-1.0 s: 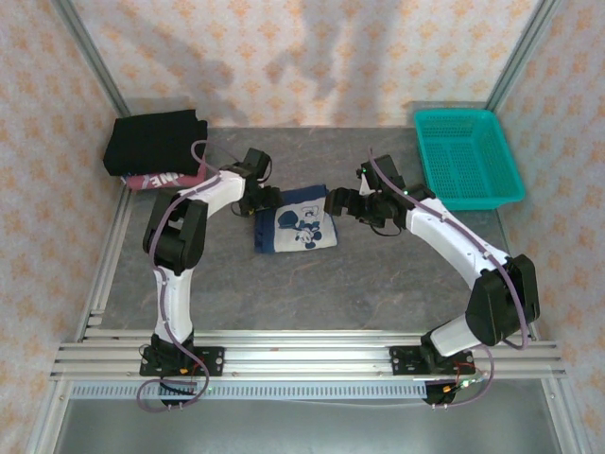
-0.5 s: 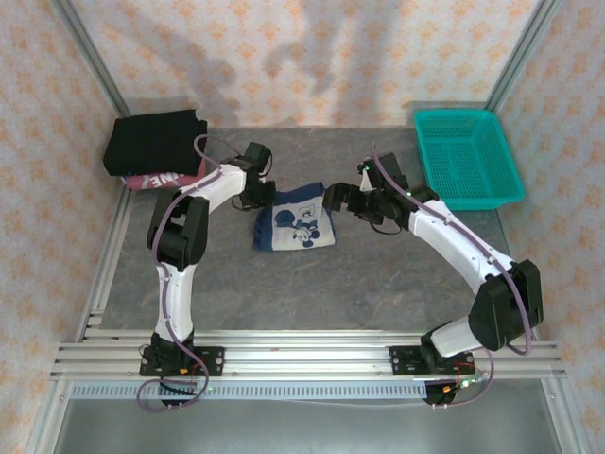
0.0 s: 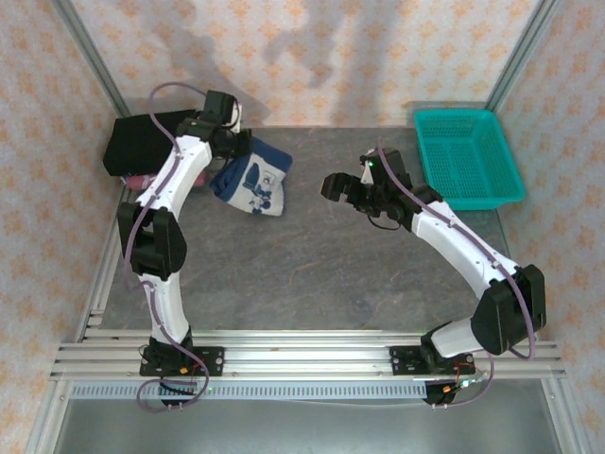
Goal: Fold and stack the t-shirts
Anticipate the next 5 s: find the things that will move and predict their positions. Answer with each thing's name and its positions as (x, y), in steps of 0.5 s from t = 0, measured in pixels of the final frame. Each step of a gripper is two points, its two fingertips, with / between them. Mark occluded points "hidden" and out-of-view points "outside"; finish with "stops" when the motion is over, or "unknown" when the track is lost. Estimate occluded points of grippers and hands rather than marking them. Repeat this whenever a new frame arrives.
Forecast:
blue t-shirt with Mickey Mouse print: (252, 178) (220, 143) (190, 115) (170, 113) (156, 119) (148, 132) (145, 138) stops
robot's left gripper: (248, 147)/(248, 147) (215, 96)/(215, 96) (179, 83)/(179, 83) (158, 83)/(158, 83) (134, 83)/(134, 83) (128, 116)/(142, 107) (123, 106)/(147, 90) (143, 98)/(175, 88) (172, 139)/(192, 135) (177, 143)/(183, 143) (179, 147)/(192, 146)
robot's right gripper: (324, 193)/(352, 198) (319, 183)/(348, 188) (309, 178)/(337, 184) (305, 172)/(332, 178) (301, 170)/(329, 177) (290, 162)/(317, 170) (278, 174)/(305, 180) (283, 175)/(311, 181) (285, 180)/(313, 187) (285, 180)/(313, 186) (289, 183)/(318, 188)

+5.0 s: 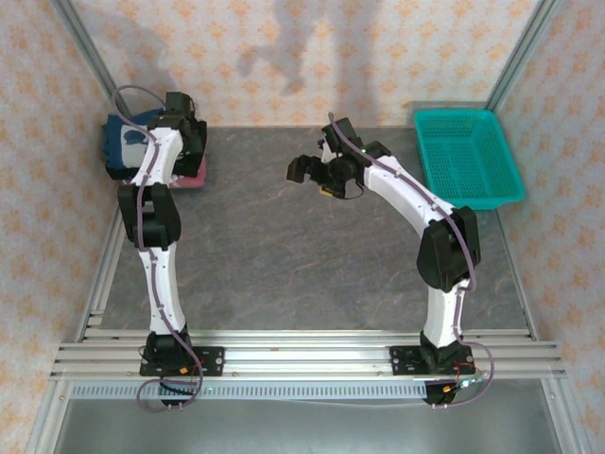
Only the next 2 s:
robot's left gripper: (179, 147)/(193, 145) (150, 152)/(189, 143) (166, 233)/(199, 225) (180, 217)/(213, 214) (180, 214)/(213, 211)
robot's right gripper: (290, 183)/(318, 189) (374, 191)/(407, 197) (423, 232)/(456, 240) (414, 212)/(447, 218) (415, 210)/(447, 216)

